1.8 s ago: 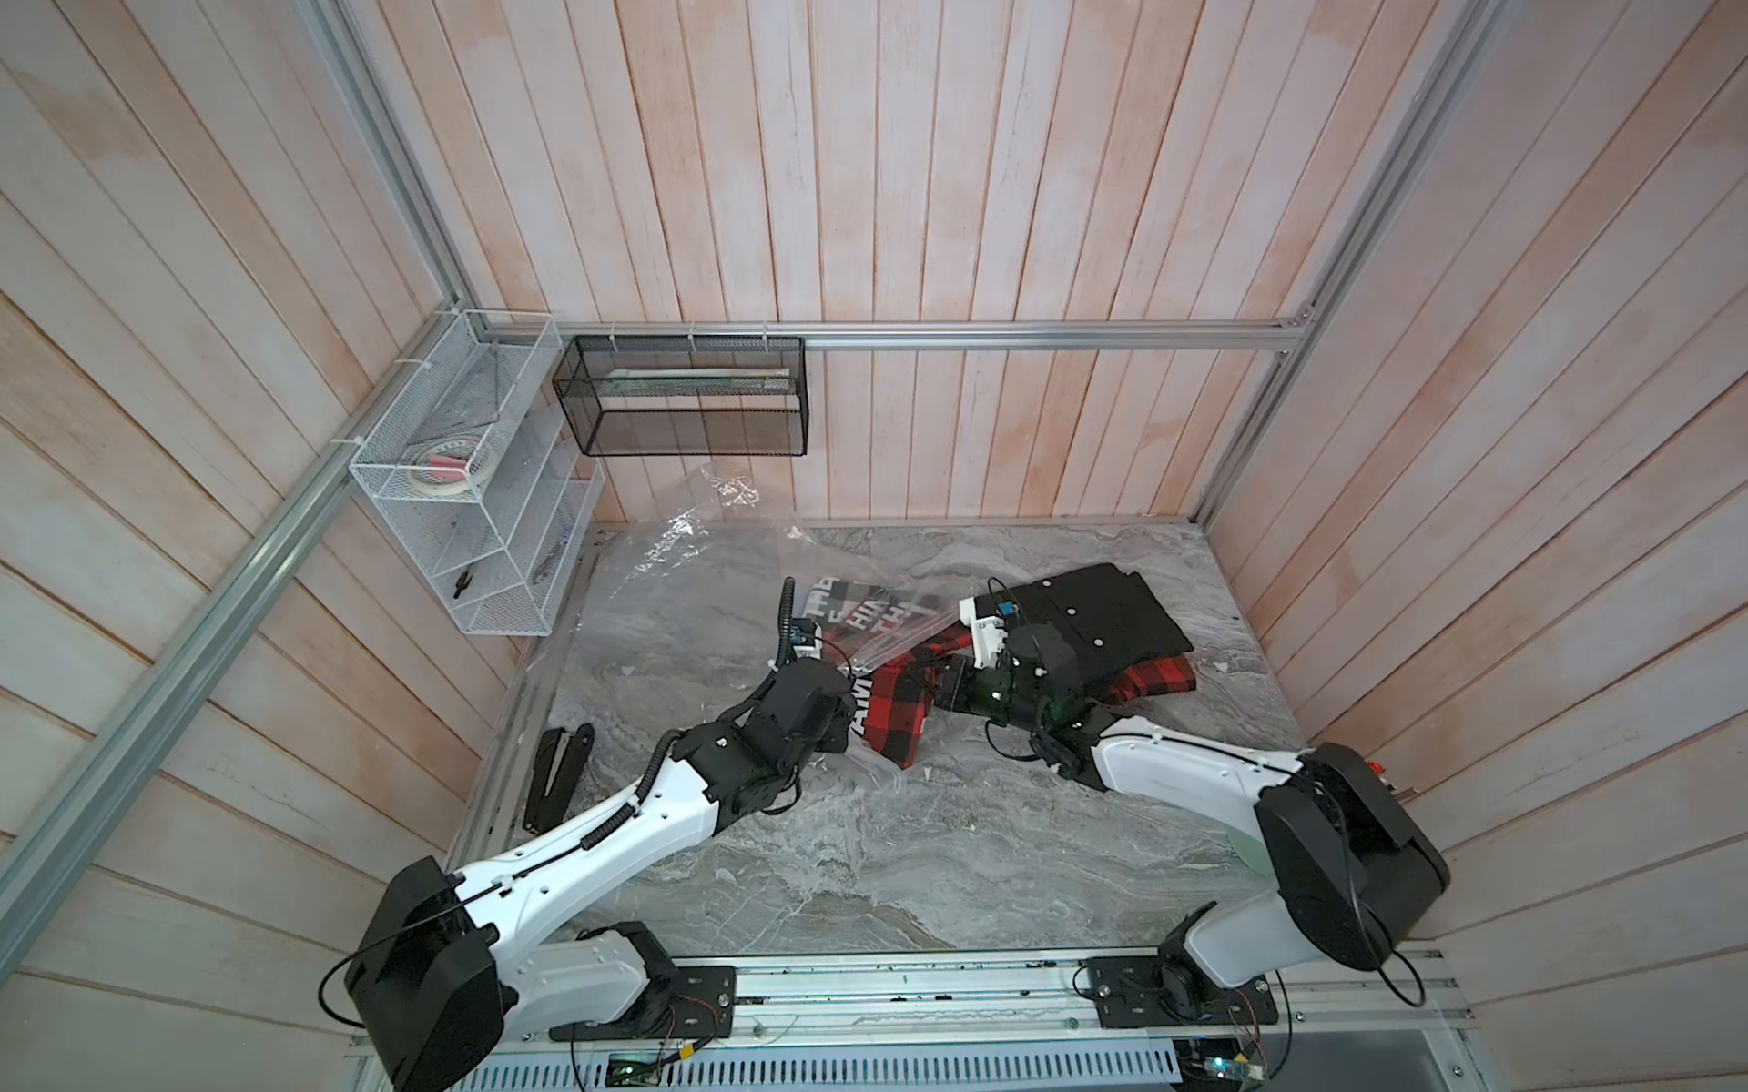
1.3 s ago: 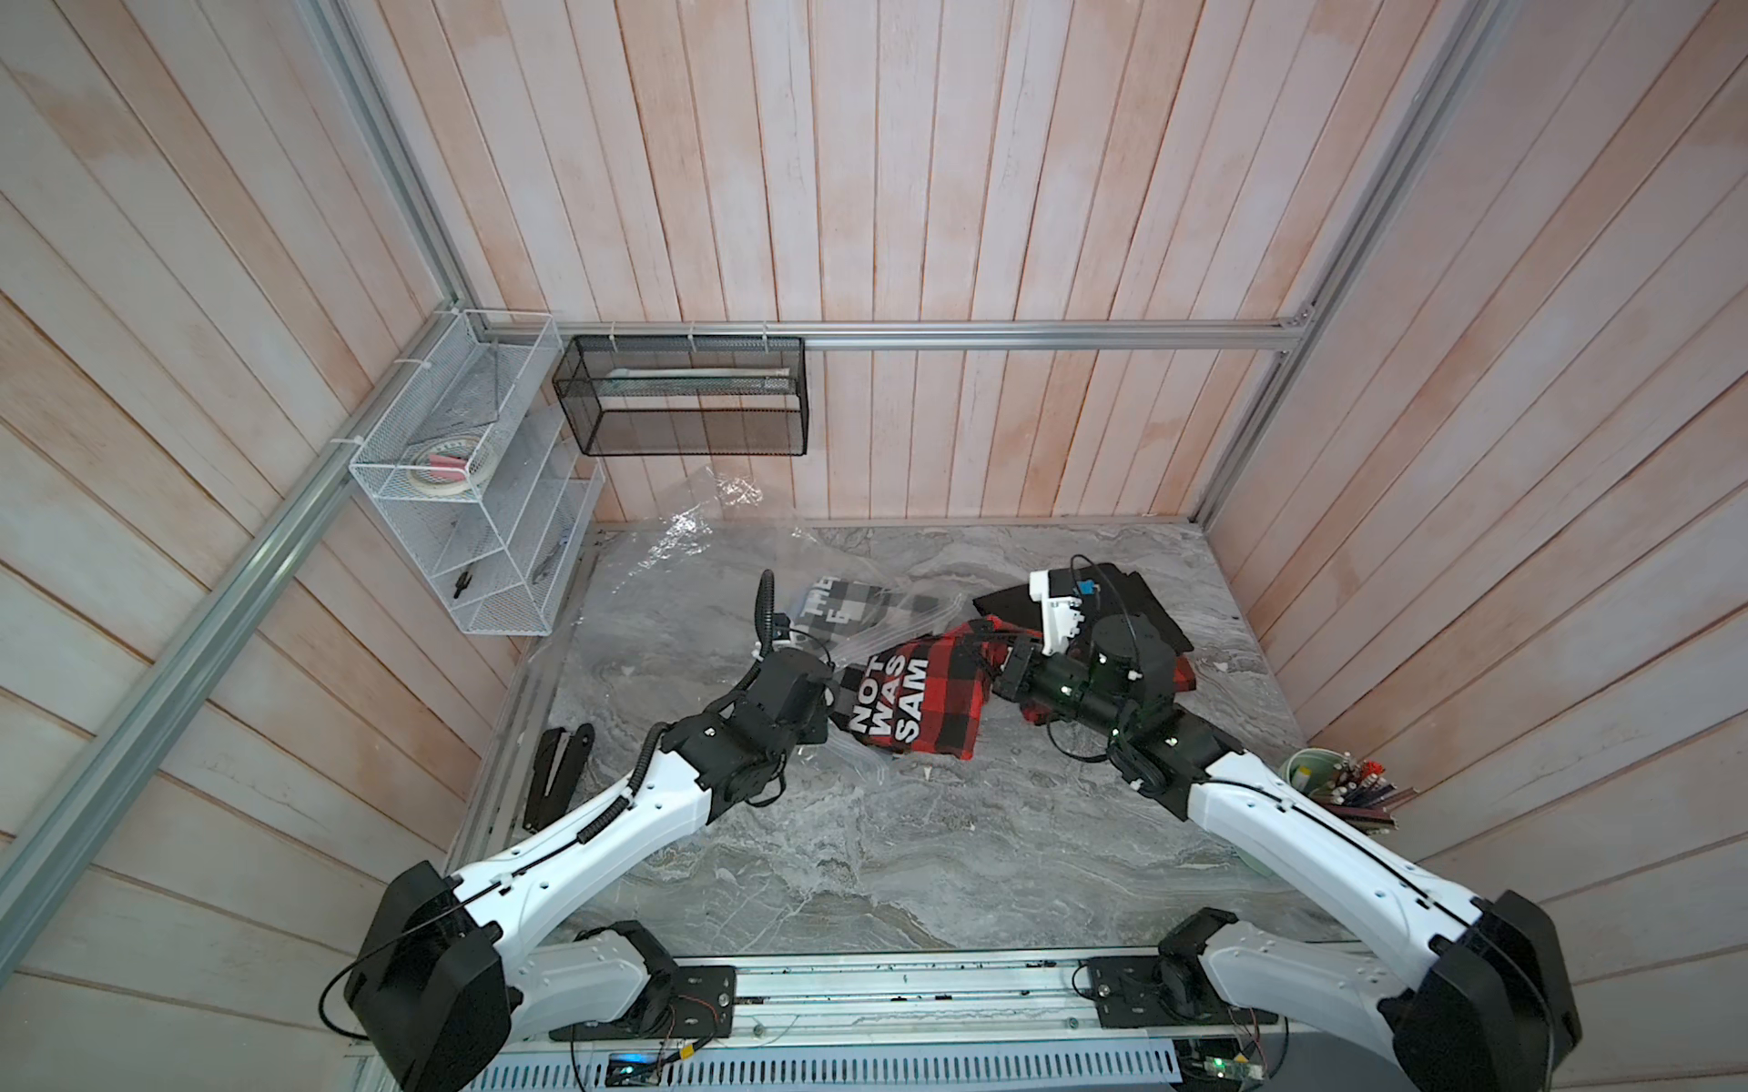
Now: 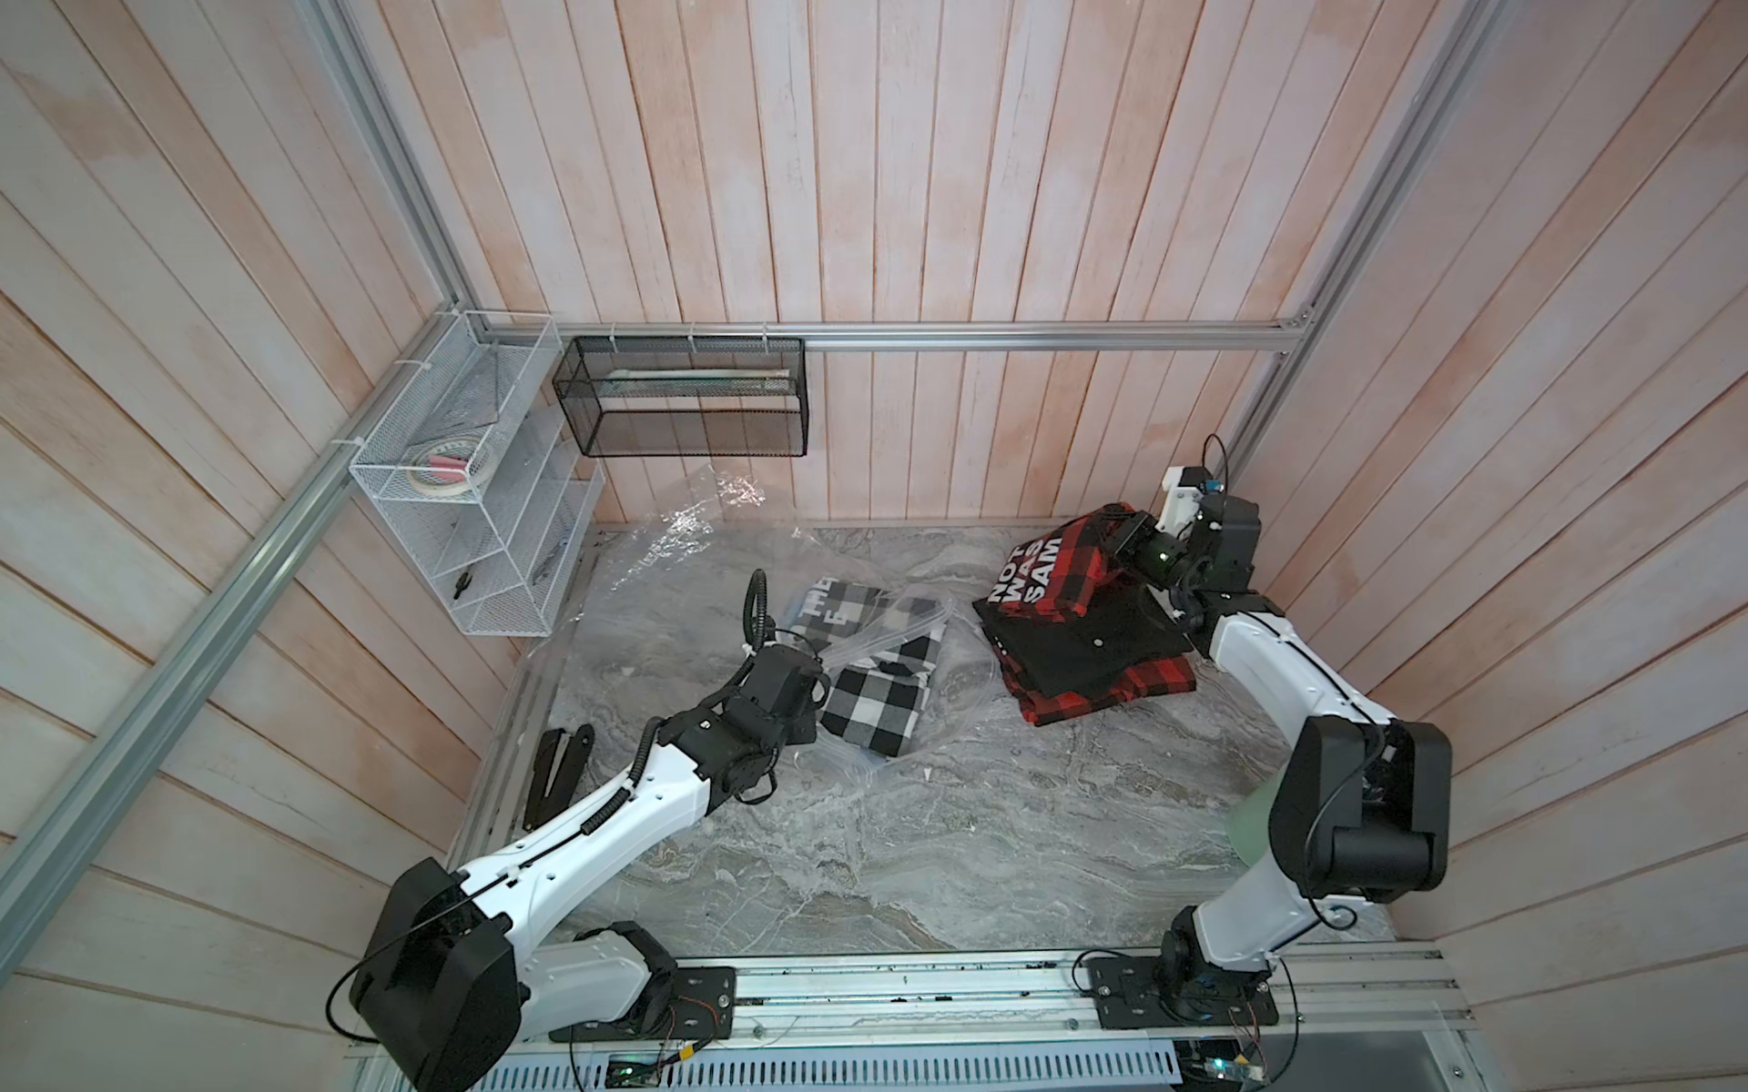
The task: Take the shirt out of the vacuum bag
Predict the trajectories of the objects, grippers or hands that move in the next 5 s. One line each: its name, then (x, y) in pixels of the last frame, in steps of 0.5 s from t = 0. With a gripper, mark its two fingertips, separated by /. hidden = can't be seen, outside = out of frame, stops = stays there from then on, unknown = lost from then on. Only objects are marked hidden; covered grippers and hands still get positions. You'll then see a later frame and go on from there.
red plaid shirt with white lettering: (1065, 568) (1065, 576) (1068, 617) (1073, 625) stops
robot's left gripper: (783, 697)/(784, 696) (784, 697)/(786, 697) (787, 699)/(788, 699) (788, 700)/(790, 700) (791, 699)/(792, 699) (801, 691)/(802, 691) stops
robot's right gripper: (1096, 517)/(1097, 518) (1094, 528)/(1096, 529) (1111, 616)/(1113, 618) (1114, 646)/(1116, 648) (1115, 632)/(1142, 655) (999, 621)/(1046, 635) (906, 684)/(952, 695) (896, 665)/(935, 678) (896, 666)/(921, 675) (905, 660)/(908, 661) (902, 650)/(911, 653)

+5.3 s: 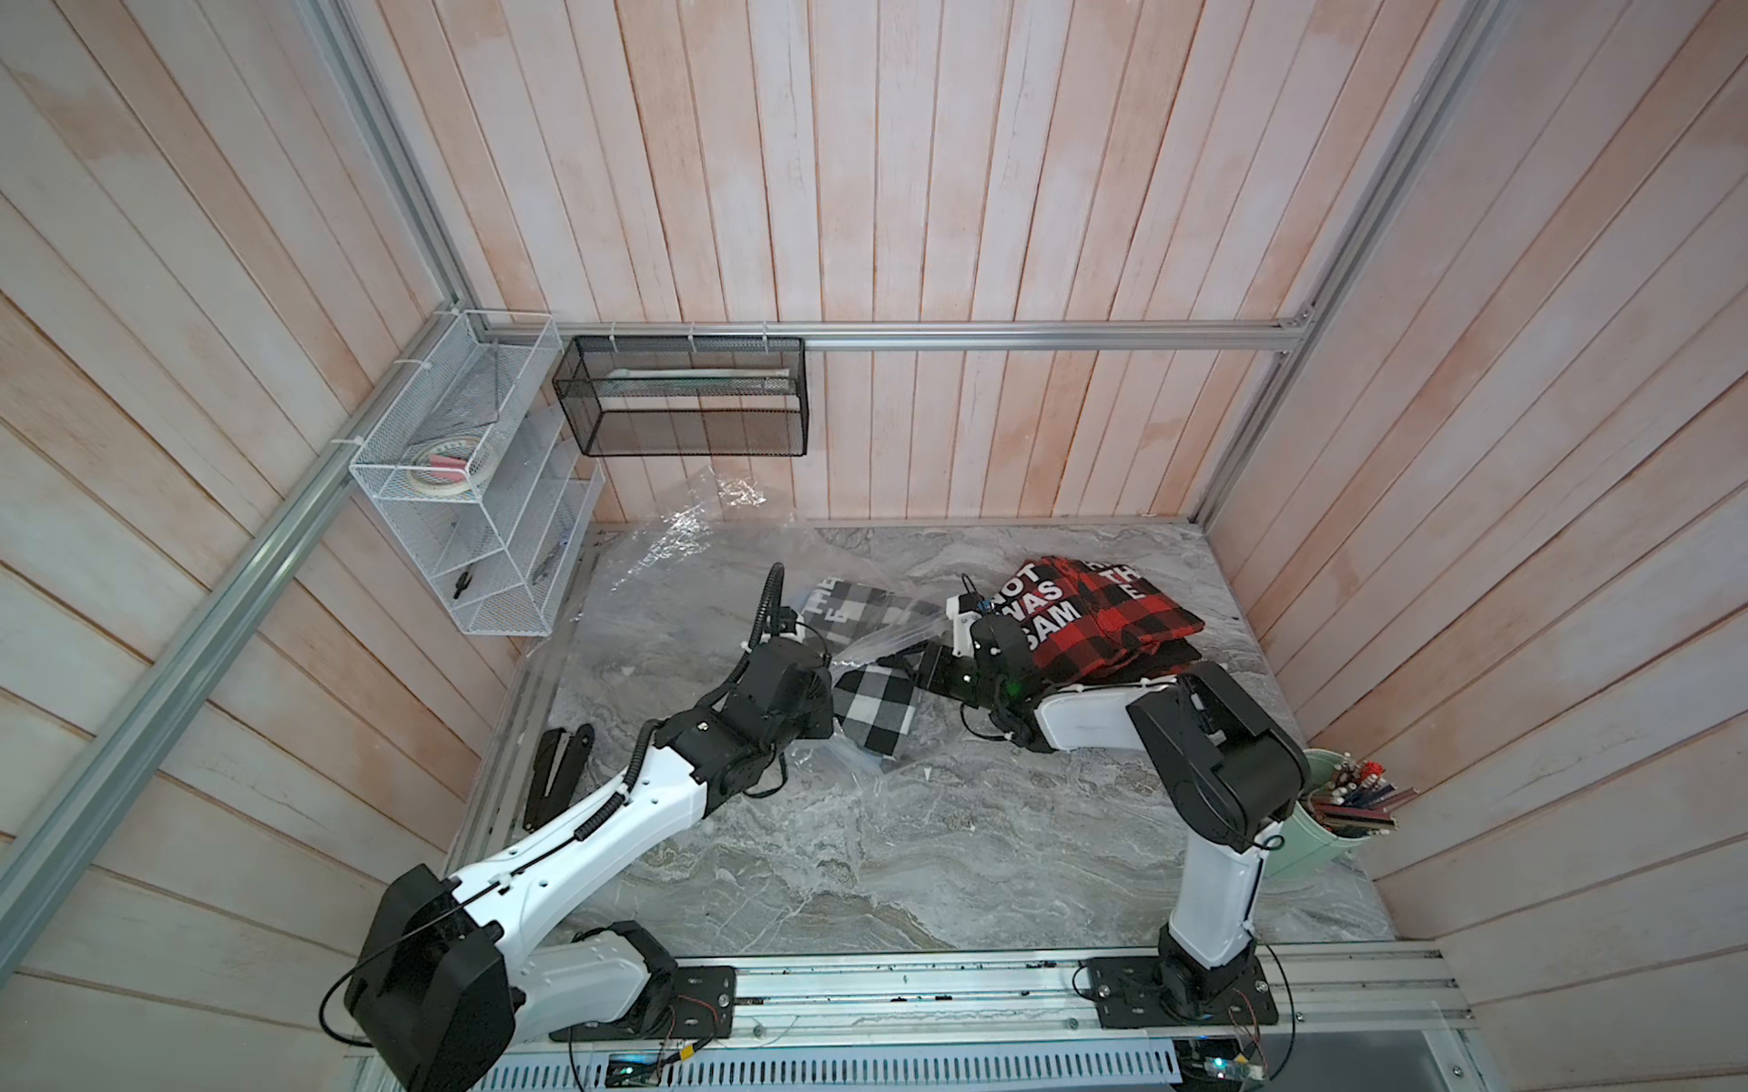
black and white checked shirt: (874, 658) (872, 660) (886, 683) (907, 687) (961, 642) (1021, 588) (1064, 552) (1066, 584) (1074, 619) stops
robot's right gripper: (897, 654)/(915, 661) (900, 654)/(902, 654) (908, 643)/(909, 644) (929, 640)/(930, 641) (1002, 557)/(1004, 557) (1099, 474)/(1101, 475) (1094, 498)/(1095, 500) (1097, 566)/(1099, 567) (1119, 622)/(1121, 623) (1121, 654)/(1123, 656) (1108, 640)/(1134, 670)

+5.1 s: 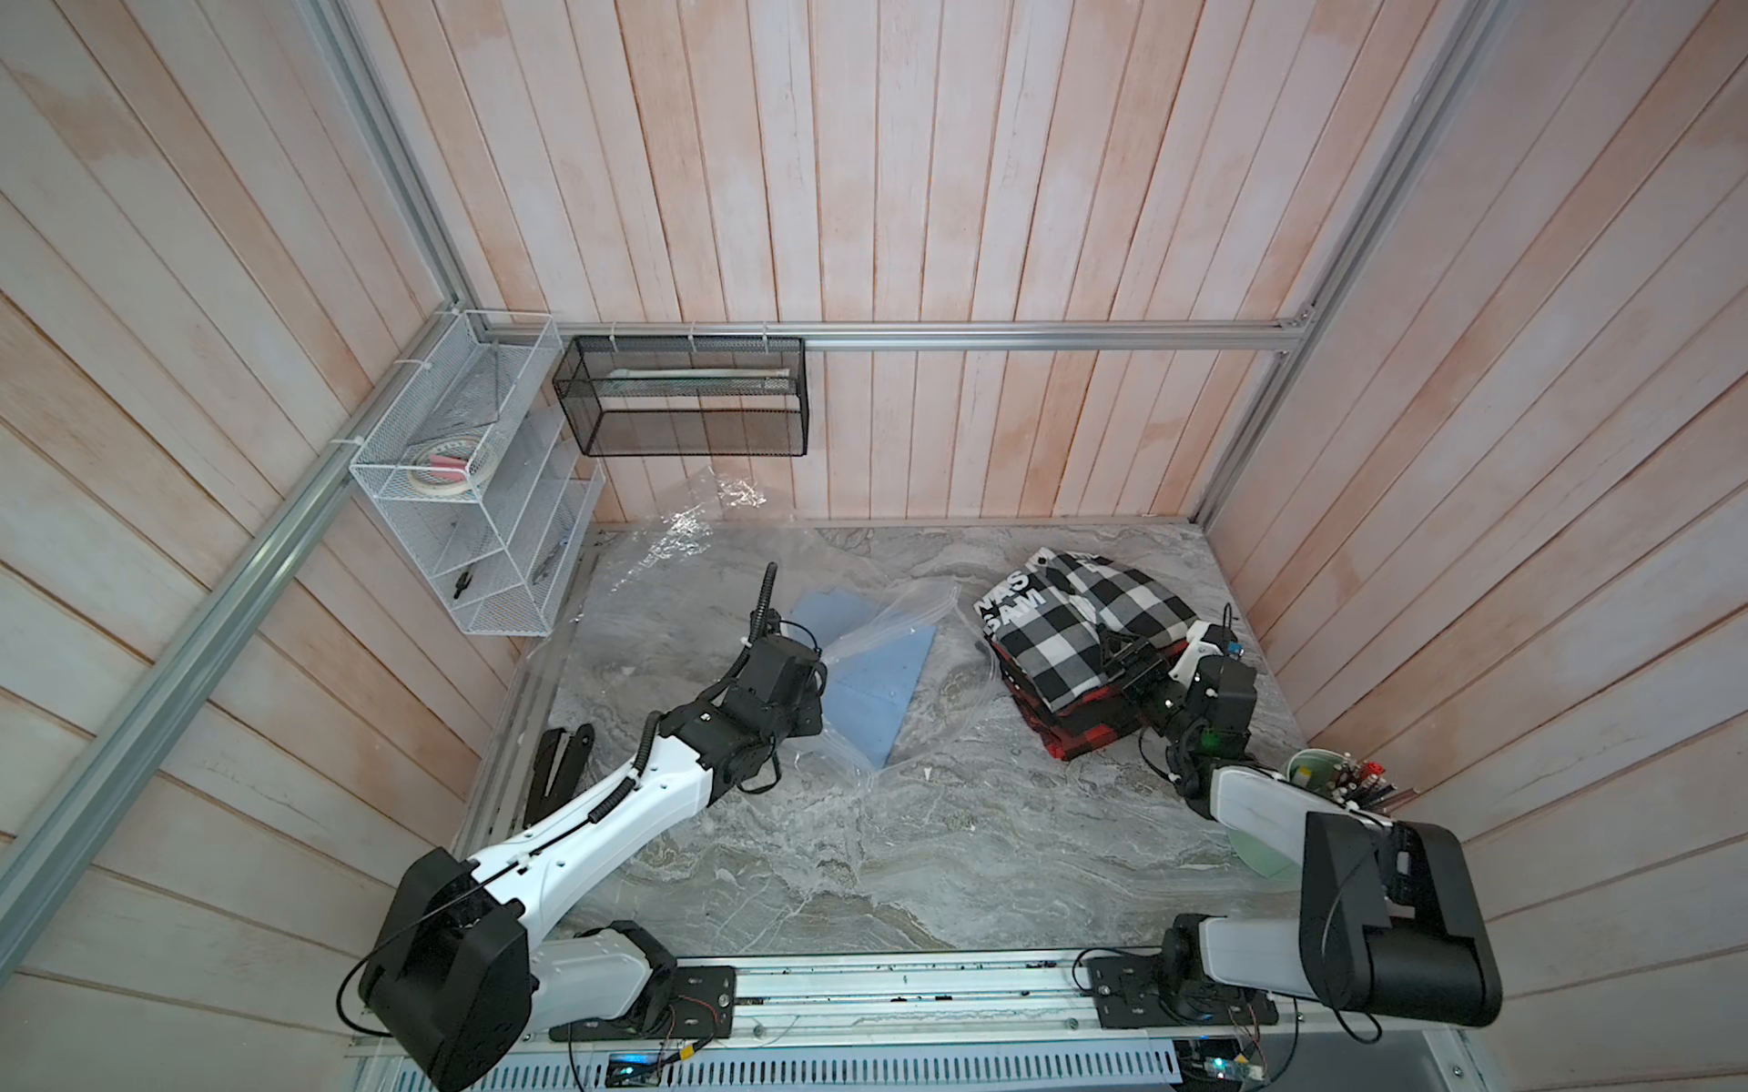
robot's right gripper: (1105, 634)/(1135, 670) (1021, 590)/(1062, 600) (908, 671)/(949, 675) (878, 681)/(918, 693) (866, 679)/(908, 692) (851, 680)/(878, 689) (862, 680)/(868, 682) (860, 662)/(876, 667) (858, 675)/(889, 683) (848, 663)/(875, 669) (860, 659)/(863, 660)

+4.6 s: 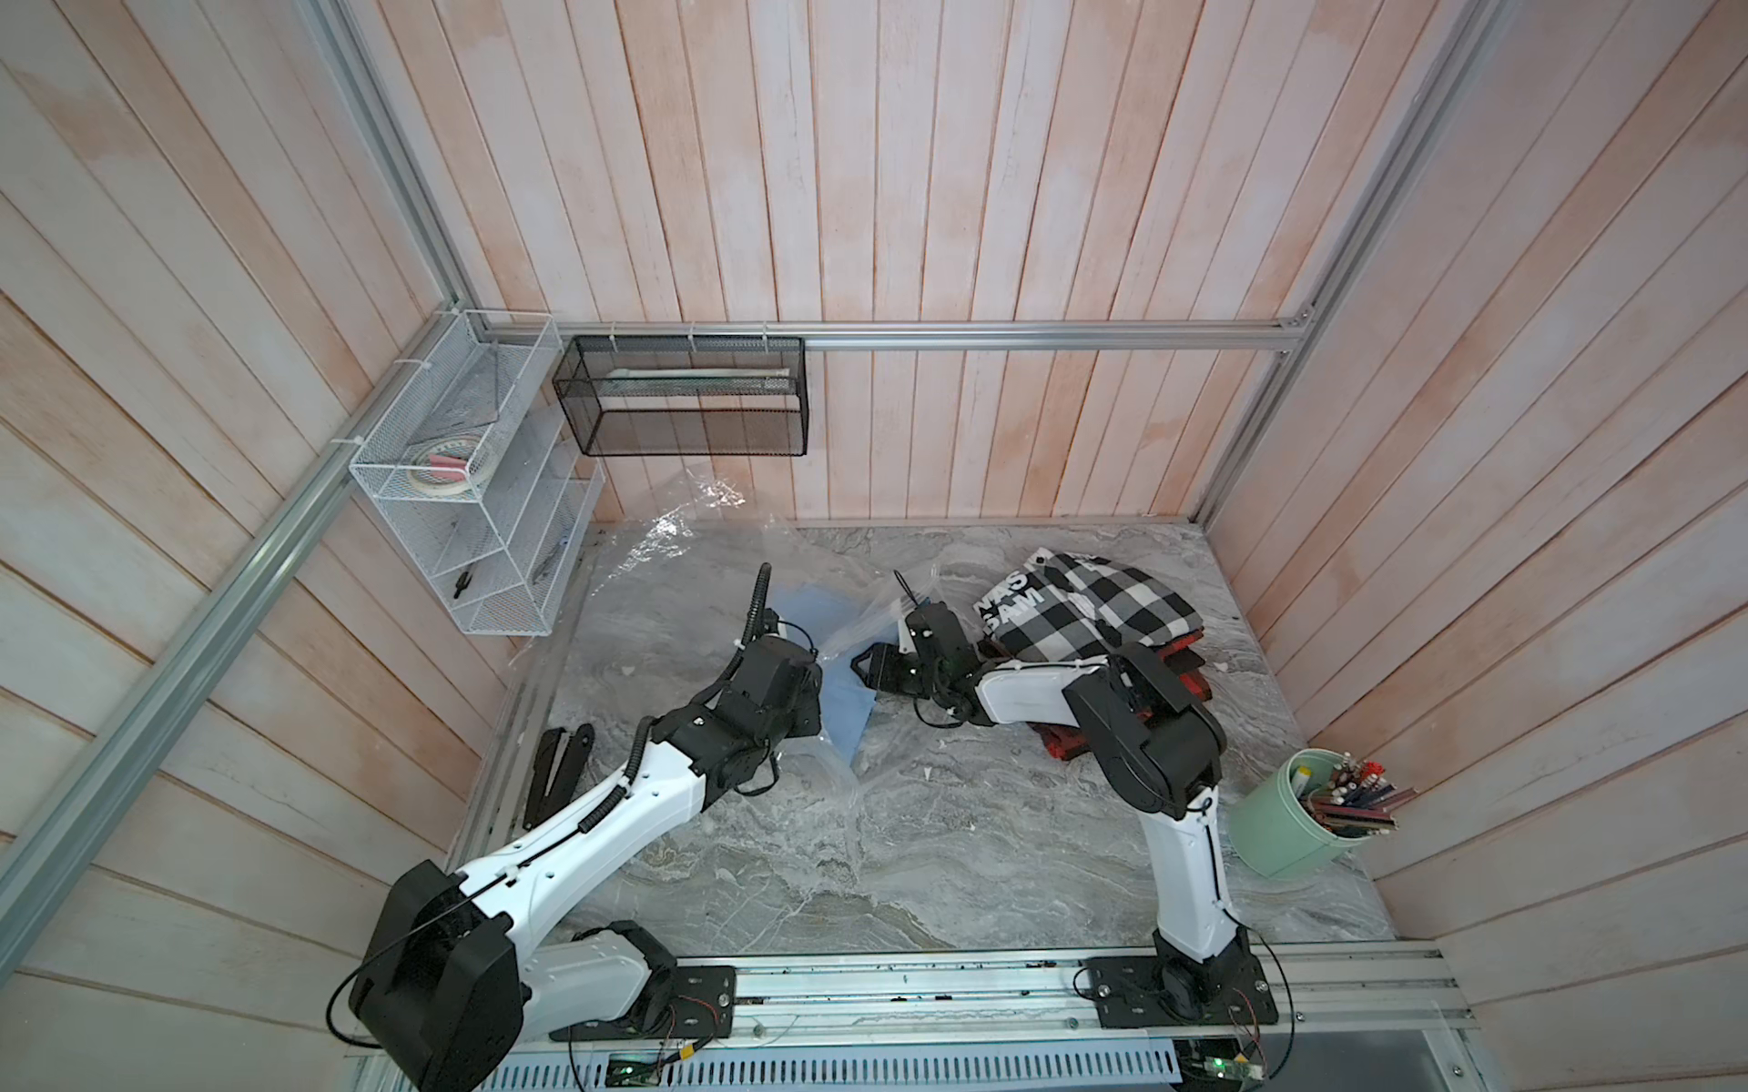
light blue shirt: (836, 666) (836, 666) (836, 669) (846, 684) (860, 692) (883, 676) (945, 609) (1068, 551) (1057, 554) (1046, 589) (1068, 607)
robot's right gripper: (851, 665)/(874, 670) (859, 656)/(861, 657) (861, 652)/(862, 652) (866, 661)/(868, 661) (877, 642)/(879, 642) (906, 618)/(908, 618) (994, 542)/(996, 542) (1106, 487)/(1107, 488) (1106, 491)/(1107, 492) (1098, 557)/(1099, 558) (1125, 612)/(1127, 613)

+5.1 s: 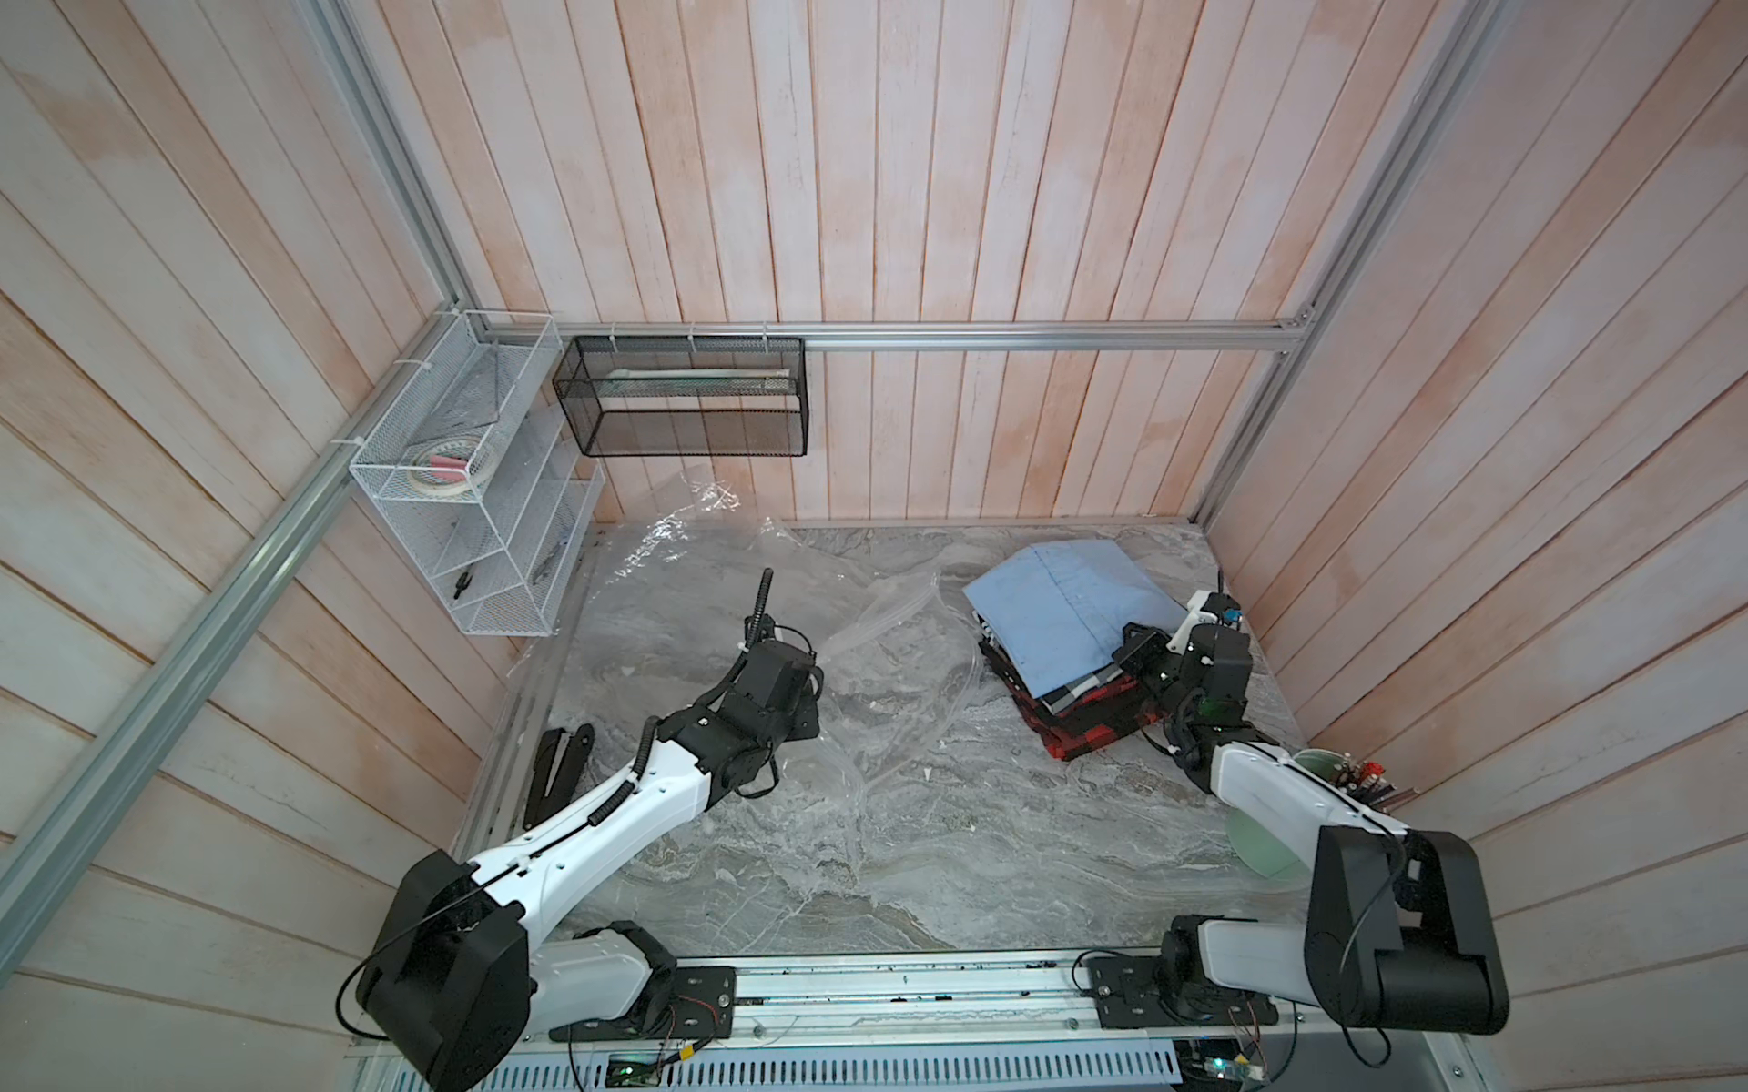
robot's left gripper: (791, 696)/(792, 695) (791, 696)/(793, 696) (787, 697)/(804, 695) (785, 697)/(812, 695) (768, 685)/(836, 678) (770, 650)/(837, 644) (690, 627)/(759, 602) (652, 642)/(725, 620) (631, 657)/(705, 643) (622, 666)/(694, 655) (620, 666)/(689, 657)
robot's right gripper: (1129, 627)/(1131, 628) (1129, 646)/(1133, 650) (1125, 645)/(1148, 669) (1121, 637)/(1152, 670) (1129, 614)/(1169, 653) (1146, 579)/(1196, 616) (1134, 568)/(1201, 595) (1126, 584)/(1204, 602) (1128, 645)/(1206, 662) (1140, 684)/(1215, 702) (1149, 677)/(1224, 697)

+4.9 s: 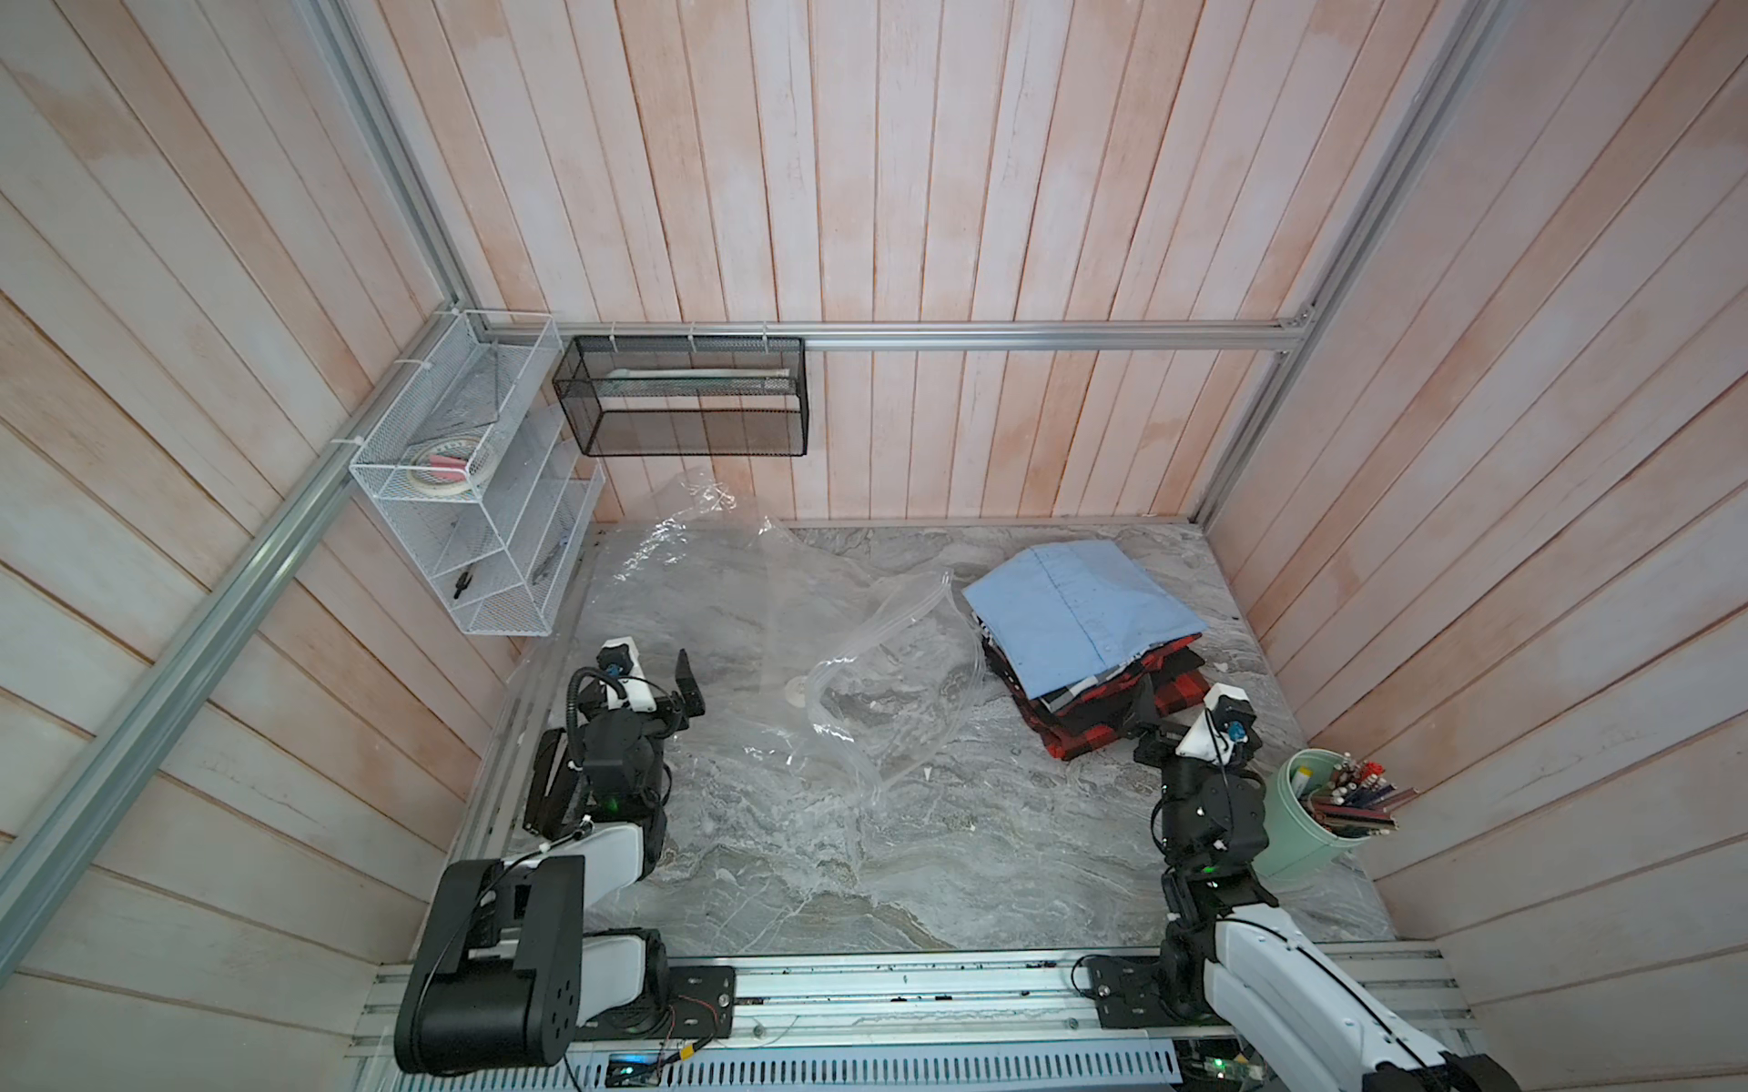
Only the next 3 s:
robot's right gripper: (1147, 678)/(1223, 697) (1147, 679)/(1222, 698) (1148, 685)/(1220, 705) (1127, 671)/(1197, 684) (1120, 654)/(1188, 663) stops

